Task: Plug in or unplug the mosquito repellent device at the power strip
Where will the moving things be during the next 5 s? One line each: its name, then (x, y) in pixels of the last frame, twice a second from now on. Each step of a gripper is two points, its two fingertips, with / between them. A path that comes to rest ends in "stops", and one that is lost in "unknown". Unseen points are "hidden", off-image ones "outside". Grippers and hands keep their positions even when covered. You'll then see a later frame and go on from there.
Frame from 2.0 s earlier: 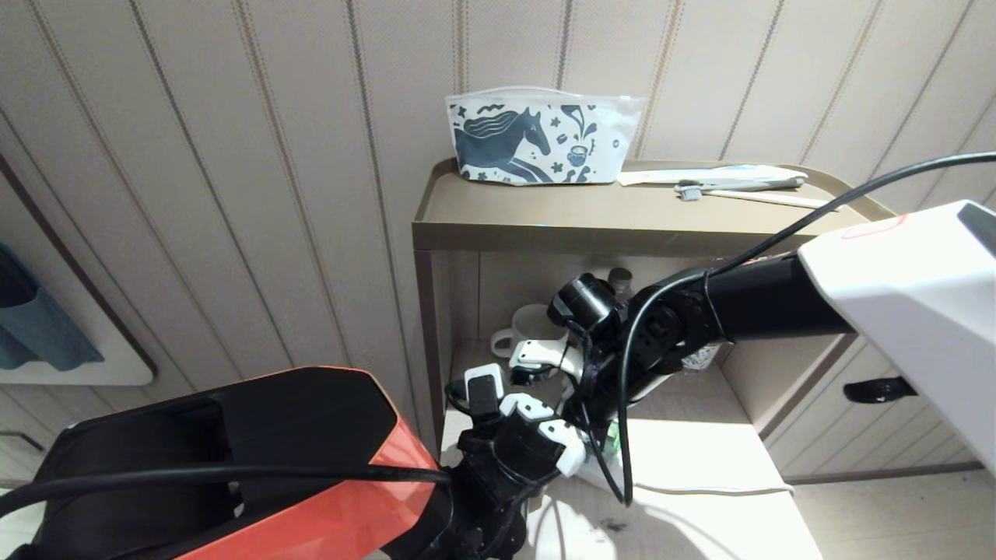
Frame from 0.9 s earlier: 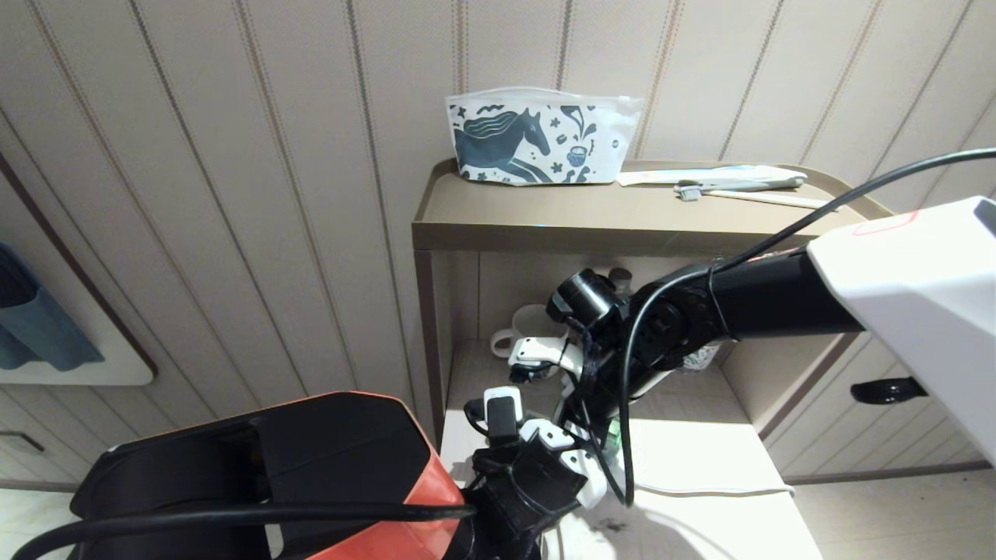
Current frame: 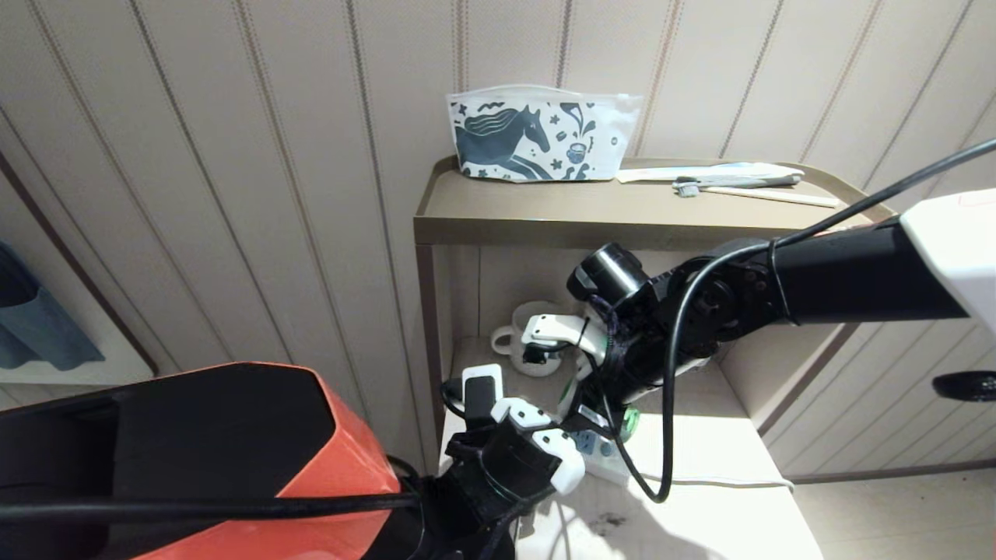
white and green mosquito repellent device: (608, 417) (617, 417) (659, 428) (704, 439) (749, 453) (800, 476) (851, 487) (900, 488) (935, 465) (948, 464) (954, 473)
robot's left gripper: (513, 426)/(514, 426) (454, 414)/(455, 414) (358, 371)/(359, 371) (217, 394)/(219, 393) (17, 497)/(20, 497) outside outside stops
robot's right gripper: (569, 422)/(581, 385) (586, 420)/(599, 383) (620, 415)/(634, 375) (670, 435)/(683, 390) (721, 483)/(731, 430) (767, 508)/(778, 449) (808, 517)/(822, 455) (832, 481)/(864, 440) (853, 440)/(905, 422) (891, 425)/(950, 413) (886, 438)/(941, 427)

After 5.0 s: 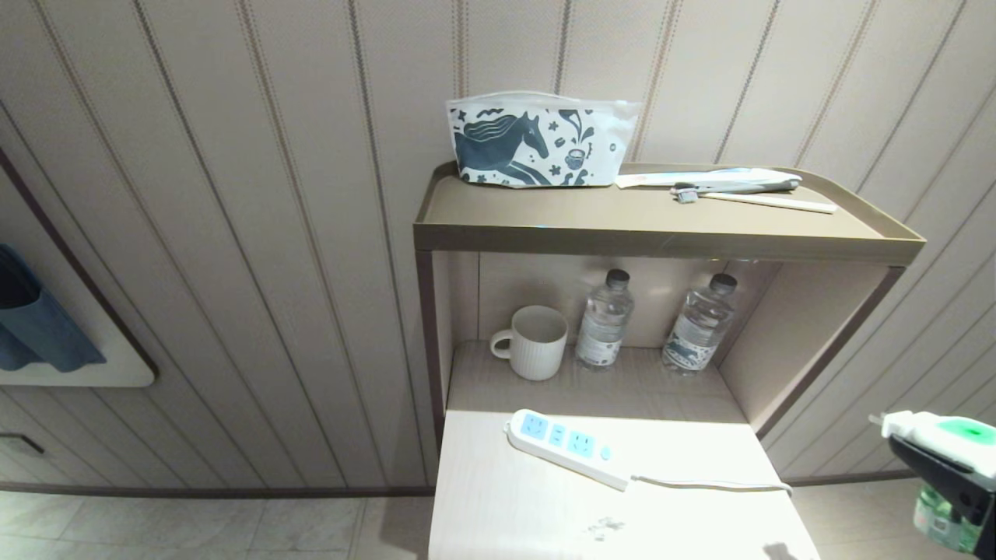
white and green mosquito repellent device: (954, 473) (957, 481) (963, 483) (969, 481) (975, 475) (988, 450) (966, 427) (936, 406) (912, 391) (900, 381) (891, 372)
robot's right gripper: (886, 438)/(941, 427) (891, 448)/(946, 437) (897, 449)/(953, 438) (908, 447)/(964, 435) (923, 441)/(979, 429) (952, 427)/outside (944, 405)/outside (881, 369)/(939, 357) (855, 358)/(910, 347) (841, 348)/(895, 337) (829, 343)/(882, 333)

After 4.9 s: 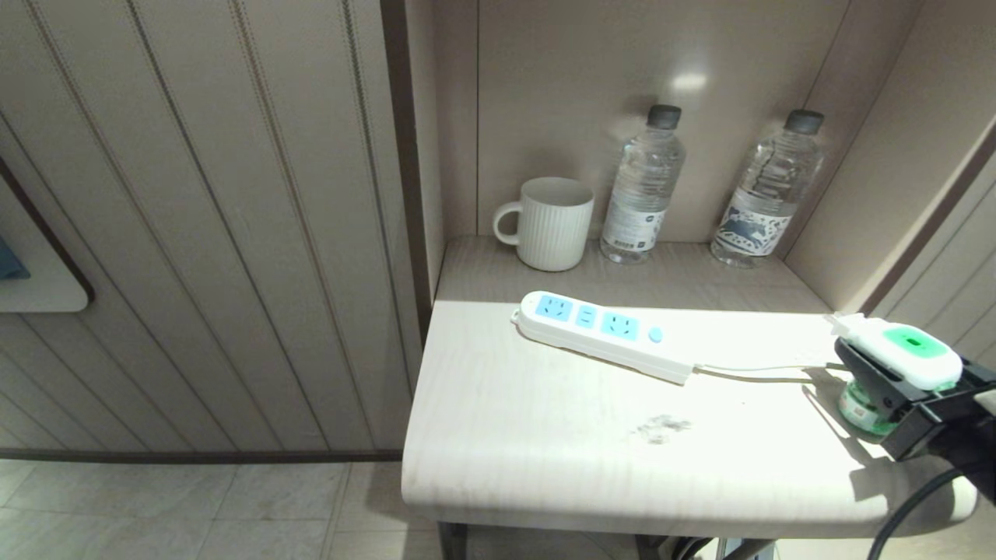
robot's right gripper: (832, 345)/(886, 334) (815, 354)/(866, 343) (808, 358)/(878, 344) (806, 352)/(894, 332) (851, 346)/(956, 322) outside outside outside outside outside outside

